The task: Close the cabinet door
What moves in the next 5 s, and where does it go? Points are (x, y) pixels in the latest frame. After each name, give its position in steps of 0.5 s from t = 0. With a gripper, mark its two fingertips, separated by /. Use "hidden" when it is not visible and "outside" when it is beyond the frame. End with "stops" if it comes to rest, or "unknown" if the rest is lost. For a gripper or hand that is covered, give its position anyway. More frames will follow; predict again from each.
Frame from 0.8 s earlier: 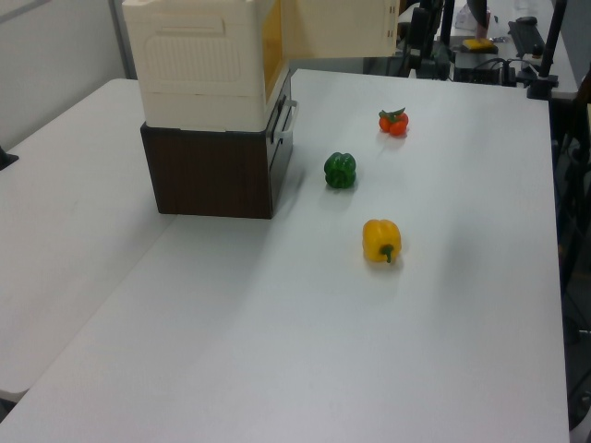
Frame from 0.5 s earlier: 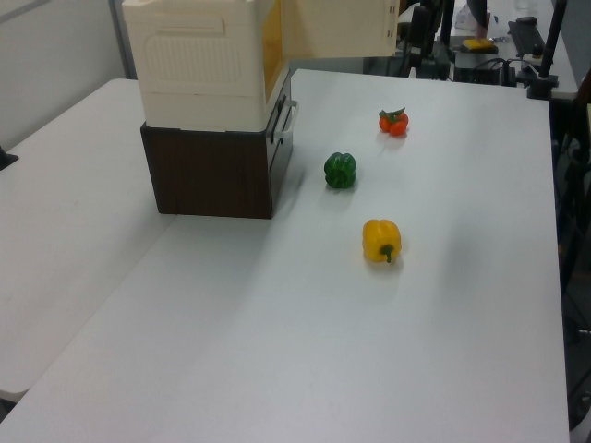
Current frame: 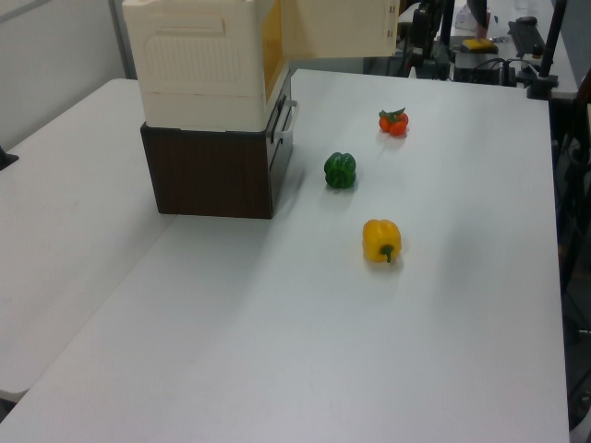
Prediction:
cream cabinet door: (340, 15) (340, 15) (340, 15) (340, 15) (340, 15) (340, 16) (337, 21) (322, 30) (296, 36) (282, 39) (274, 41)
black robot gripper: (416, 66)/(416, 60) (431, 45)/(430, 41) (448, 20)/(446, 16) outside outside outside (372, 16)/(370, 12) (342, 24)/(341, 20) (311, 29)/(310, 25) (286, 28)/(285, 24) (272, 34)/(272, 29)

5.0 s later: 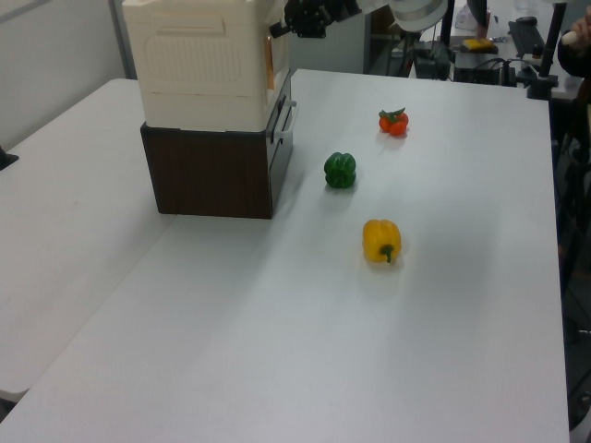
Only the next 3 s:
black robot gripper: (272, 33)/(272, 29) (282, 42)/(281, 37) (299, 53)/(298, 48) (368, 83)/(365, 78) (421, 69)/(420, 63) (424, 56)/(423, 50) (399, 70)/(398, 65)

